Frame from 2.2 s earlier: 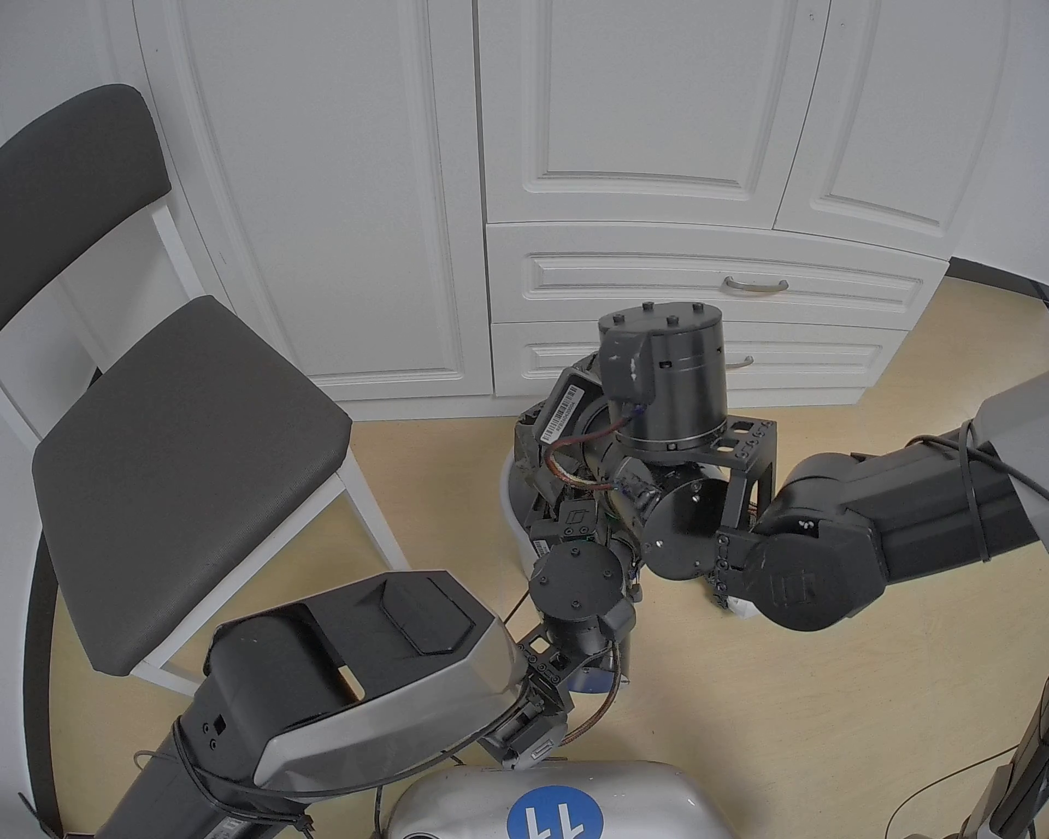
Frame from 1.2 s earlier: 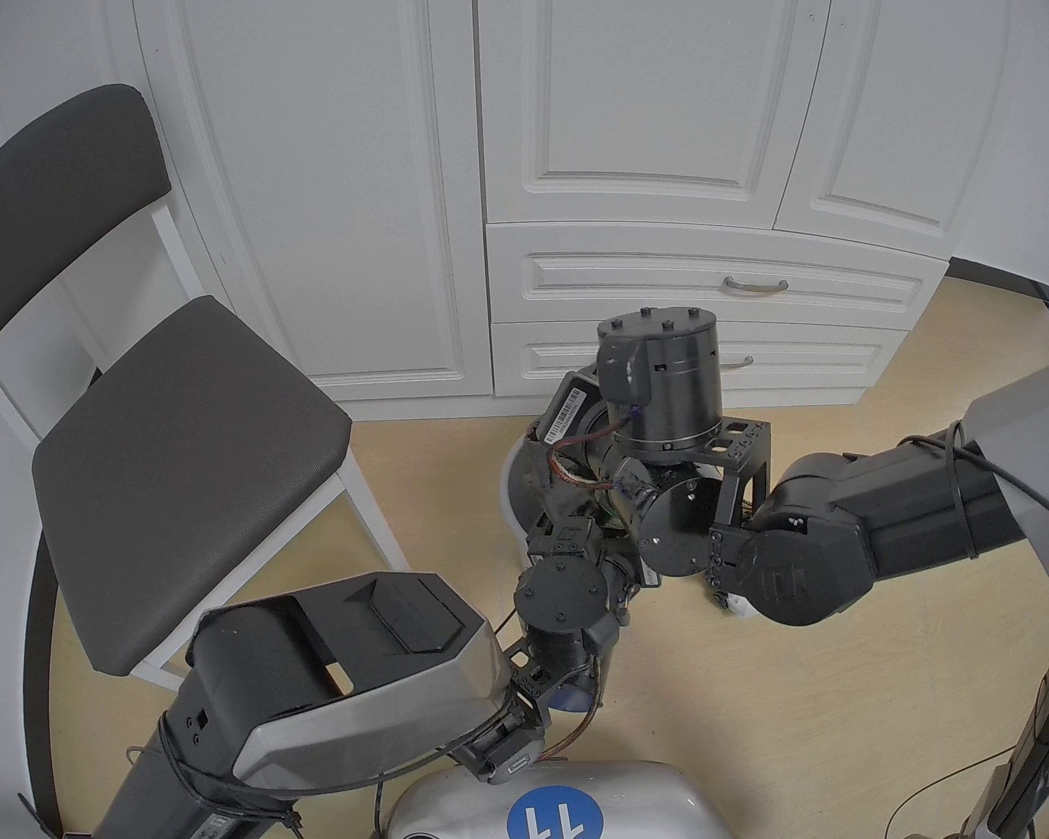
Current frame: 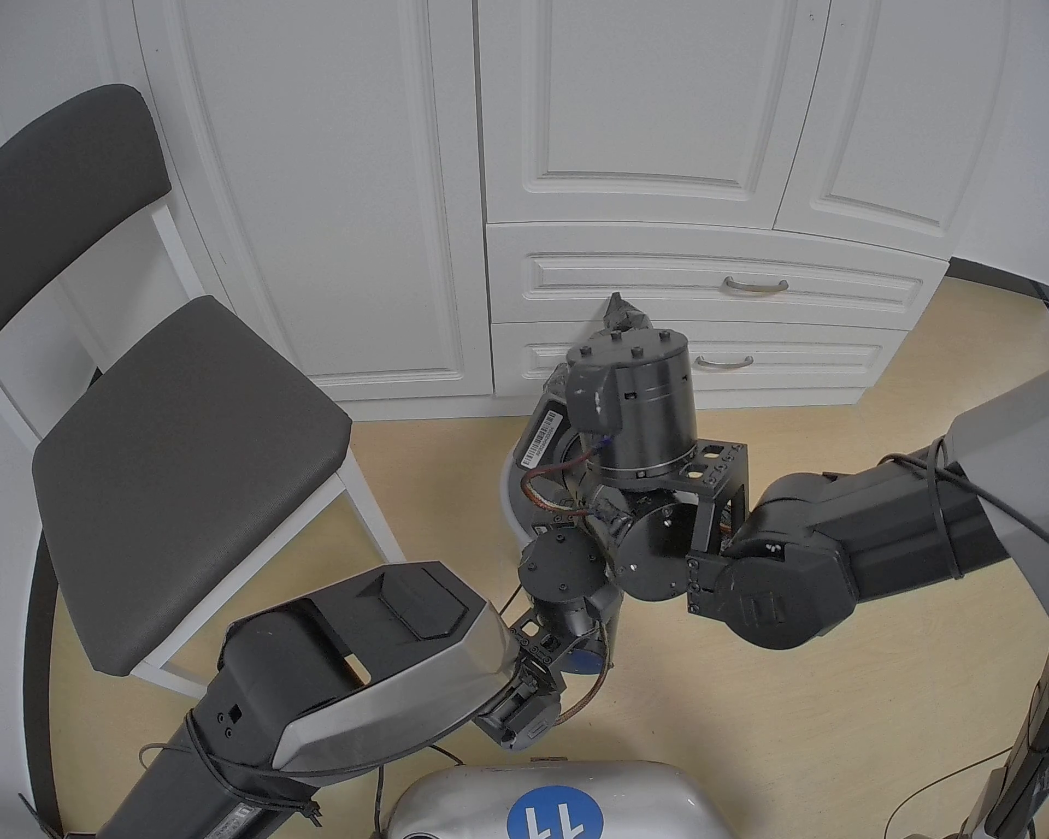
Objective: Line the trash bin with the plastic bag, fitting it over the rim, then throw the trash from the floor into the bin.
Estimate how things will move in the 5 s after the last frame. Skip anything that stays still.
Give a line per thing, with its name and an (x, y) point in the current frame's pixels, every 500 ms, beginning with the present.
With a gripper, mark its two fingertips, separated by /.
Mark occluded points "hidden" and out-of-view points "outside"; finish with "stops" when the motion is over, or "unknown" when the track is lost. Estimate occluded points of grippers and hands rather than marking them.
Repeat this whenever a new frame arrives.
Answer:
black plastic bag: (597, 419) (599, 421) (601, 419) (598, 414) (584, 401) (576, 393) (599, 417) (576, 439) (546, 462) (531, 487) (529, 492)
robot's left gripper: (602, 464)/(614, 463) (602, 469)/(608, 469) (596, 469)/(602, 469) (579, 454)/(585, 454) (554, 405)/(561, 405) (564, 425)/(571, 425) (574, 448)/(580, 449) (547, 462)/(552, 463) (508, 511)/(511, 513) (474, 526)/(477, 528) (473, 531)/(477, 533)
robot's right gripper: (567, 417)/(572, 419) (558, 392)/(618, 418) (596, 383)/(707, 408) (678, 351)/(783, 375) (694, 345)/(796, 371) (745, 358)/(750, 359) (752, 347)/(756, 348) (721, 333)/(725, 336) (669, 373)/(672, 375) (656, 391)/(659, 394) (638, 397)/(641, 400)

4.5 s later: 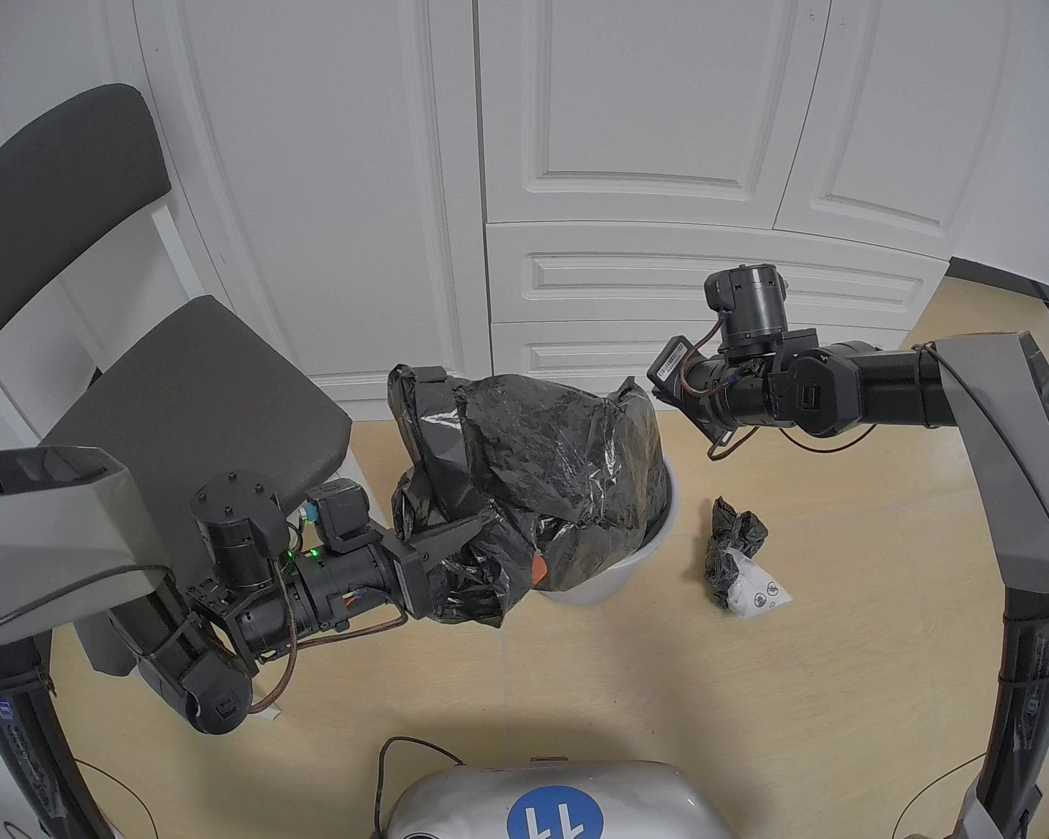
black plastic bag: (531, 487) (529, 492) (526, 500) (524, 510) (537, 501) (558, 482) (581, 460) (593, 458) (589, 479) stops
robot's left gripper: (474, 526)/(477, 528) (473, 531)/(477, 533) (475, 530)/(478, 532) (489, 530)/(493, 532) (502, 519)/(506, 520) (523, 501)/(528, 502) (561, 440)/(566, 440) (594, 444)/(599, 443) (595, 481)/(600, 481) (585, 478)/(589, 478) (583, 477)/(588, 476)
robot's right gripper: (656, 391)/(659, 394) (638, 397)/(641, 400) (607, 463)/(610, 465) (593, 507)/(596, 509) (627, 441)/(629, 444) (668, 356)/(670, 359) (718, 302)/(721, 305) (777, 304)/(780, 306) (771, 339)/(774, 341) (704, 363)/(707, 365) (683, 404)/(685, 407)

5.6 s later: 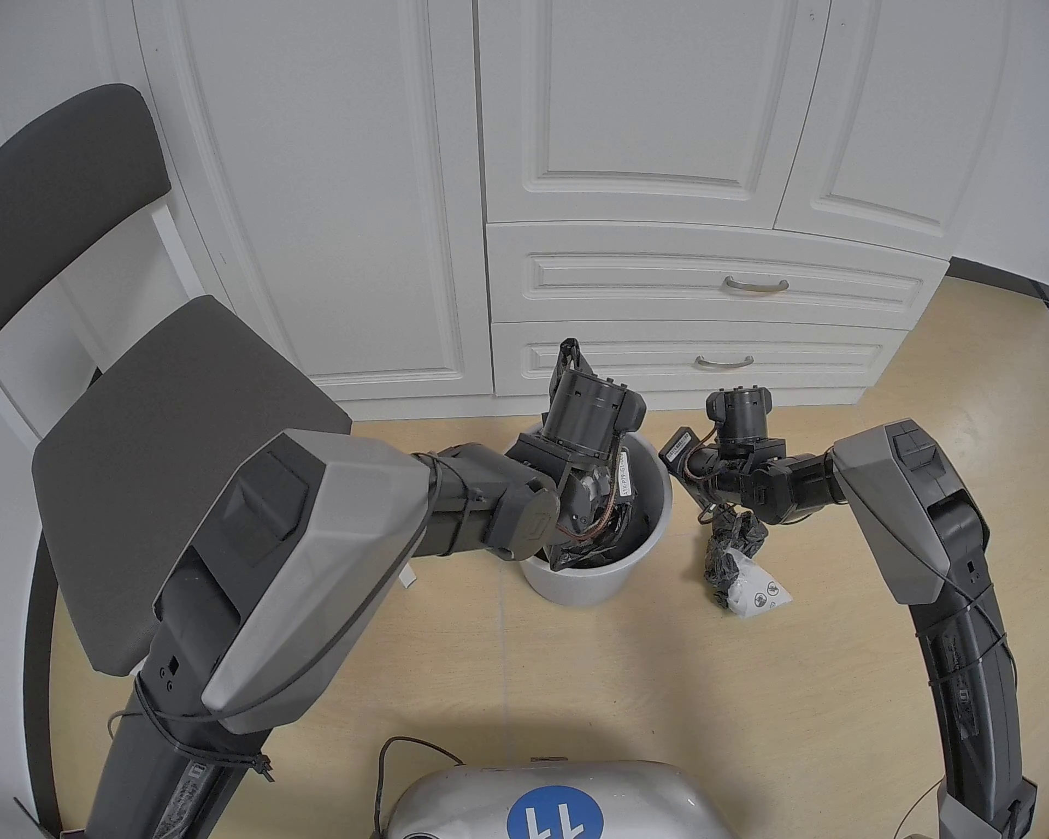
black plastic bag: (582, 482) (580, 482) (581, 485) (583, 488) (581, 490) (575, 491) (569, 492) (586, 501) (604, 510) (616, 519) (608, 527)
light gray trash bin: (584, 511) (579, 521) (584, 523) (590, 525) (593, 526) (593, 526) (593, 526) (598, 531) (603, 535) (606, 541) (603, 550)
robot's left gripper: (582, 474)/(587, 474) (577, 466)/(582, 465) (593, 493)/(598, 492) (552, 499)/(640, 492) (538, 481)/(641, 480) (497, 424)/(590, 396) (457, 445)/(527, 412) (484, 474)/(548, 440) (508, 502)/(572, 469) (538, 528)/(603, 489) (531, 552)/(599, 511)
robot's right gripper: (663, 463)/(665, 465) (664, 505)/(667, 507) (696, 524)/(698, 526) (705, 514)/(707, 515) (706, 503)/(708, 505) (708, 483)/(710, 485) (700, 479)/(703, 480) (697, 489)/(700, 491) (691, 494)/(693, 495) (682, 501)/(685, 502) (679, 506)/(682, 508)

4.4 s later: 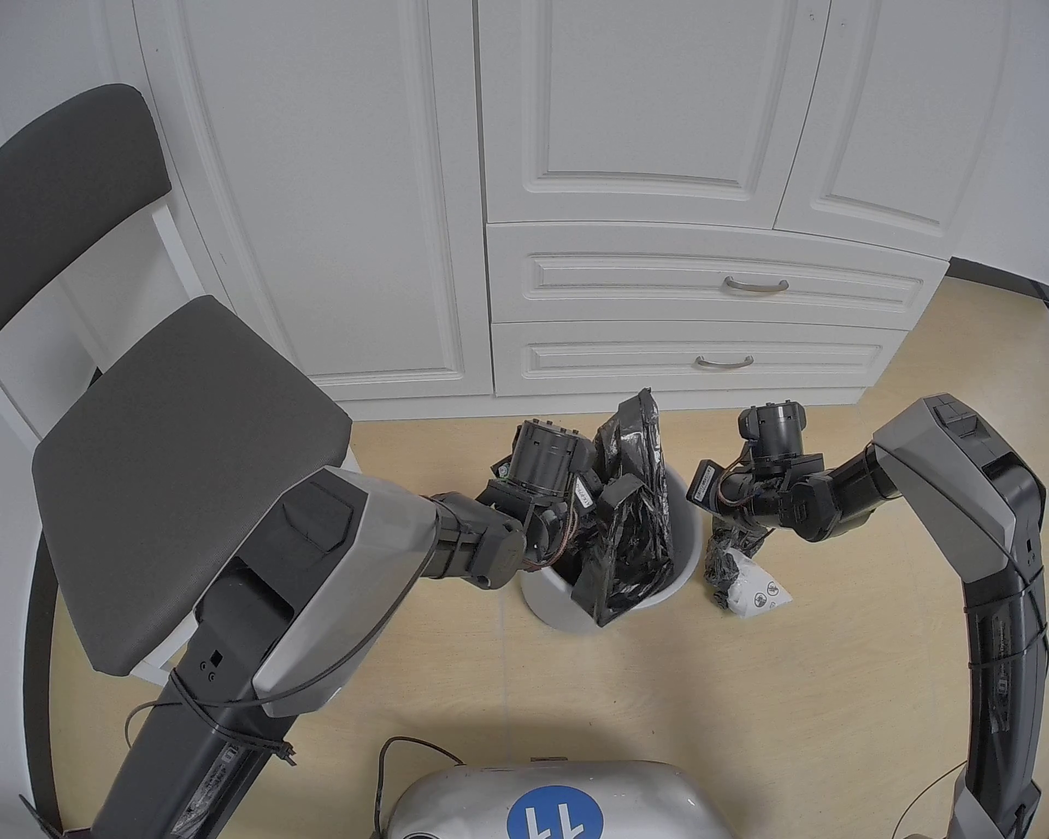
black plastic bag: (618, 518) (610, 525) (602, 533) (593, 541) (590, 544) (586, 547) (583, 548) (581, 546) (571, 539) (568, 537) (578, 535)
light gray trash bin: (606, 539) (604, 548) (601, 557) stops
robot's left gripper: (530, 521)/(595, 483) (537, 548)/(604, 507) (478, 536)/(550, 504) (437, 511)/(525, 493) (422, 485)/(520, 486) (442, 518)/(532, 544) (458, 549)/(543, 580) (491, 551)/(503, 555) (449, 503)/(453, 504) (444, 499)/(449, 501) (451, 507)/(456, 508)
robot's right gripper: (687, 497)/(689, 499) (682, 505)/(685, 506) (689, 495)/(692, 497) (628, 527)/(632, 527) (529, 504)/(532, 506) (587, 444)/(590, 445) (635, 391)/(638, 393) (650, 426)/(653, 427) (656, 510)/(680, 507) (613, 516)/(681, 521) (604, 531)/(623, 535)

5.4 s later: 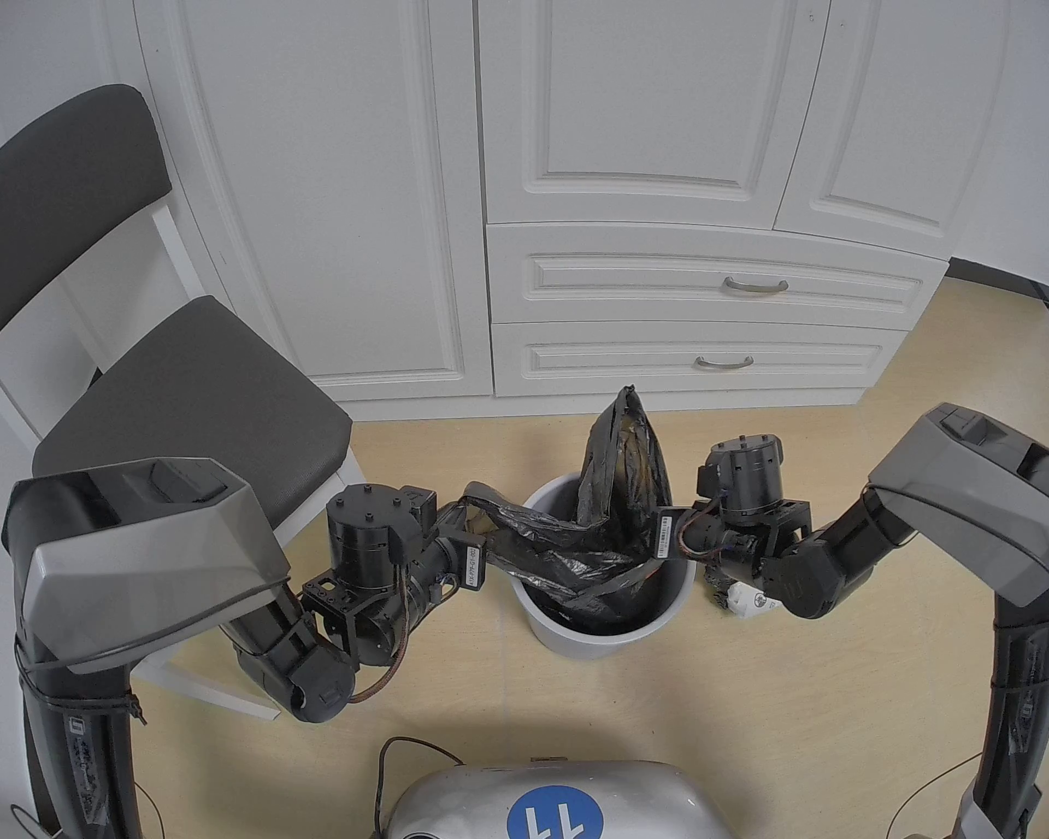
black plastic bag: (590, 531) (613, 533) (606, 554) (606, 567) (607, 582) (608, 590) (608, 587) stops
robot's left gripper: (457, 512)/(462, 513) (456, 515)/(461, 516) (465, 534)/(470, 535) (462, 563)/(467, 565) (465, 575)/(469, 576) (471, 591)/(476, 593) (465, 587)/(469, 589) (428, 576)/(499, 613) (426, 563)/(509, 613) (486, 500)/(554, 569) (570, 516)/(627, 587)
robot's right gripper: (659, 518)/(662, 518) (720, 542)/(724, 541) (681, 578)/(685, 576) (694, 607)/(697, 605) (693, 626)/(697, 624) (674, 634)/(697, 619) (672, 647)/(742, 590) (676, 636)/(748, 578) (680, 632)/(752, 575) (697, 621)/(767, 565) (737, 596)/(804, 538)

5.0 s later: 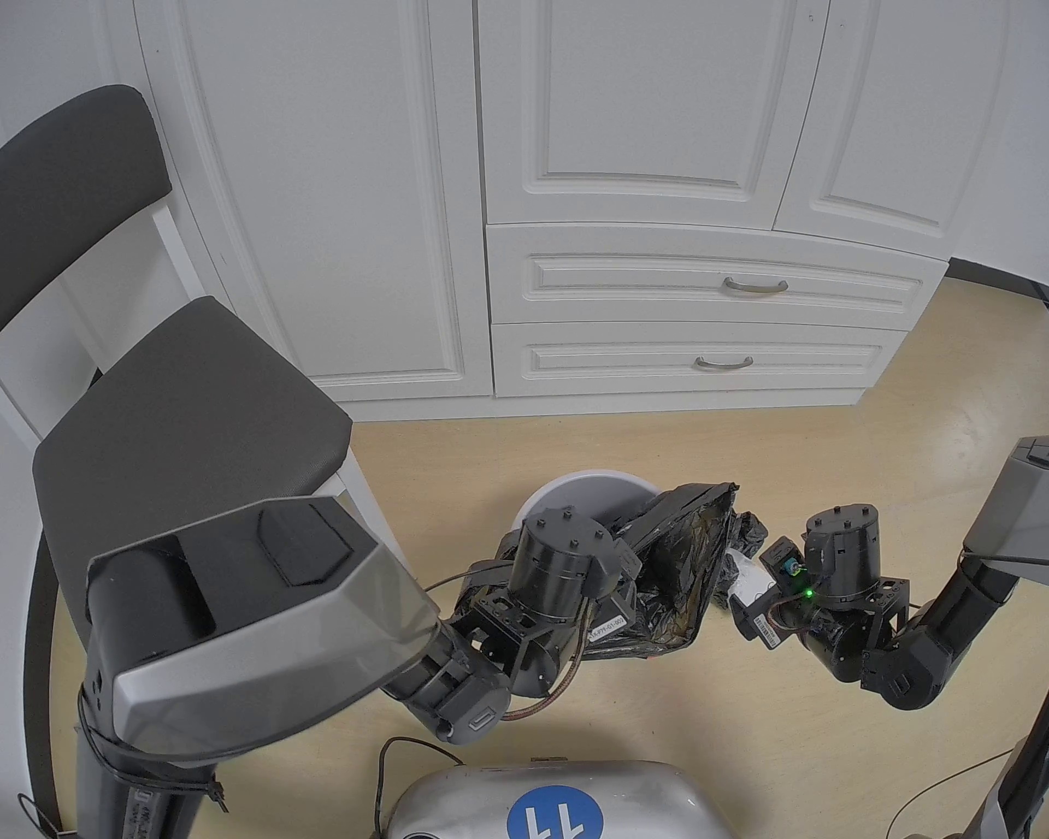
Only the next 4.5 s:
black plastic bag: (608, 582) (607, 567) (605, 553) (599, 533) (590, 510) (590, 508) (590, 506) (589, 506) (592, 509) (606, 527)
robot's left gripper: (570, 516)/(627, 587) (570, 526)/(622, 592) (562, 516)/(565, 520) (512, 435)/(516, 438) (515, 432)/(519, 434) (515, 431)/(519, 433) (513, 429)/(517, 431) (510, 428)/(514, 430) stops
robot's right gripper: (737, 596)/(804, 538) (739, 598)/(805, 541) (740, 596)/(806, 540) (732, 585)/(799, 532) (700, 537)/(777, 500) (618, 537)/(702, 539) (599, 527)/(679, 543) (632, 528)/(708, 546) (654, 551)/(659, 553) (717, 570)/(721, 570)

